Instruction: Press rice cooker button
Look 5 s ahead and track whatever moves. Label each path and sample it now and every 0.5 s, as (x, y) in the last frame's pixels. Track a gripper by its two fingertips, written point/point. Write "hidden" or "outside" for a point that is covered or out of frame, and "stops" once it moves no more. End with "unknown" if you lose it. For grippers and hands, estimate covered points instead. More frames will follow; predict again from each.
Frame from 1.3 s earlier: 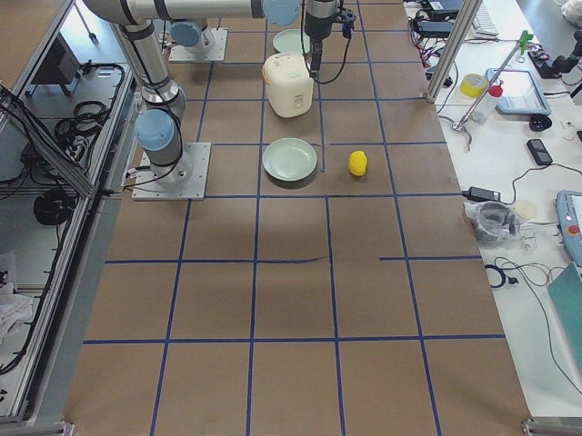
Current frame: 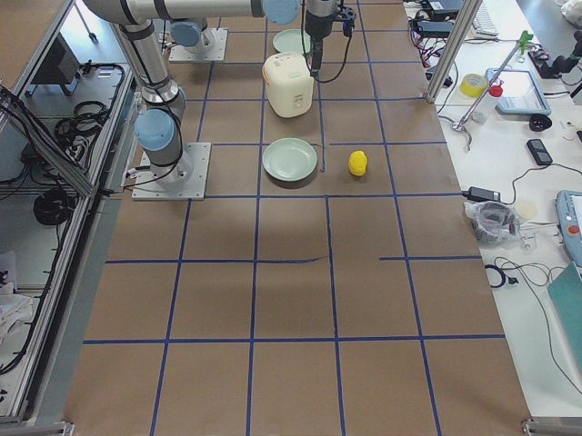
black robot gripper: (315, 76)/(315, 74) (314, 77)/(314, 76) (313, 78)/(313, 76) (312, 77)/(312, 76) (311, 72)/(311, 70) (309, 62)/(309, 61) (306, 62)/(306, 60) (303, 66)/(303, 64) (300, 70)/(300, 68) stops

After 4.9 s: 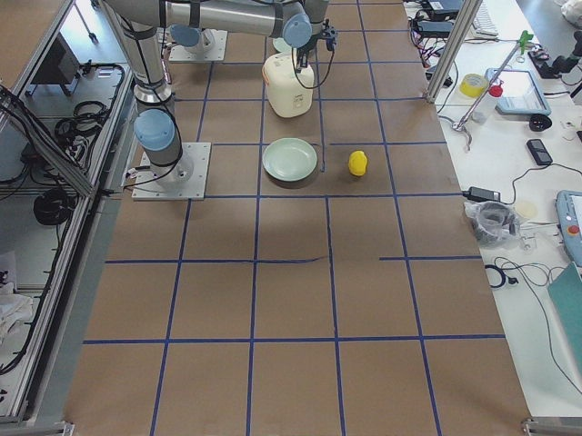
cream rice cooker lid: (287, 70) (287, 70) (287, 70) (287, 70) (287, 68) (284, 55) (281, 42) (279, 36) stops
black robot gripper: (298, 73)/(298, 71) (298, 74)/(298, 72) (298, 75)/(298, 73) (299, 75)/(299, 73) (300, 73)/(300, 71) (307, 68)/(307, 66) (313, 63)/(313, 61) (319, 67)/(319, 66) (322, 78)/(322, 76) stops

